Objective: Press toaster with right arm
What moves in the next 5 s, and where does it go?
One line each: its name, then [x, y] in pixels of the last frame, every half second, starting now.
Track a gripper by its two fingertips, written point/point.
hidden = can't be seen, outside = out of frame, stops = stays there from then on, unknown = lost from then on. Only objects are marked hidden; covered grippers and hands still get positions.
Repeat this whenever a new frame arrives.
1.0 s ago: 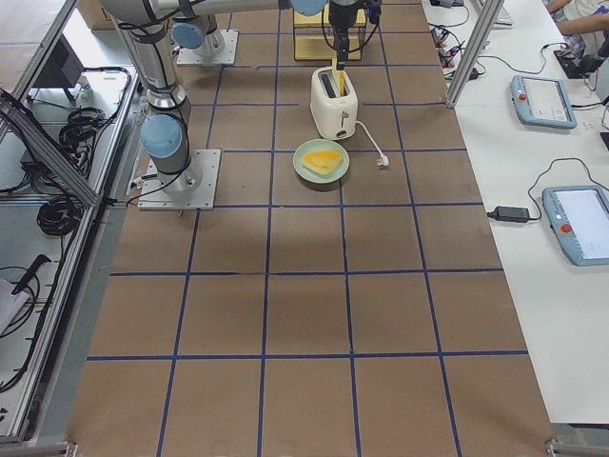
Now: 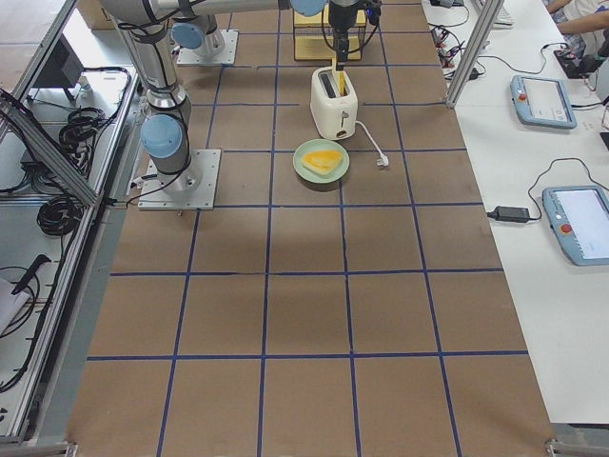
robot gripper: [341, 70]/[341, 68] [337, 71]/[337, 69] [337, 72]/[338, 71] [338, 73]/[339, 72] [338, 75]/[340, 75] [343, 87]/[344, 87] [347, 98]/[349, 98] [350, 108]/[352, 108] [348, 112]/[350, 112] [347, 117]/[349, 117] [345, 122]/[347, 122]

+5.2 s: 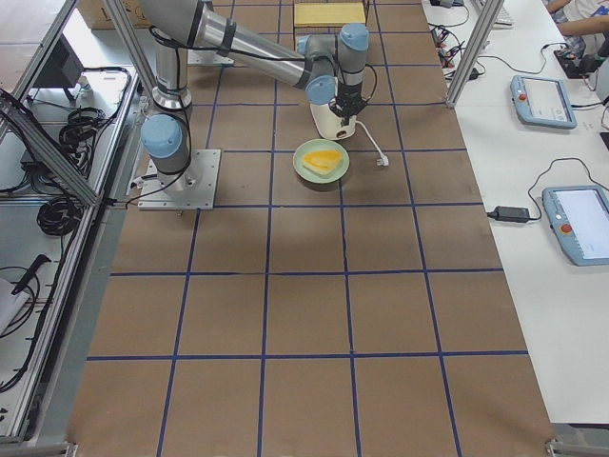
robot gripper: [344, 125]/[346, 125] [344, 127]/[346, 127] [343, 129]/[345, 129] [343, 122]/[345, 122] [343, 107]/[345, 107] [343, 92]/[345, 92] [341, 76]/[343, 76] [341, 69]/[342, 69] [343, 73]/[344, 72] [342, 76]/[342, 75] [340, 78]/[340, 76]

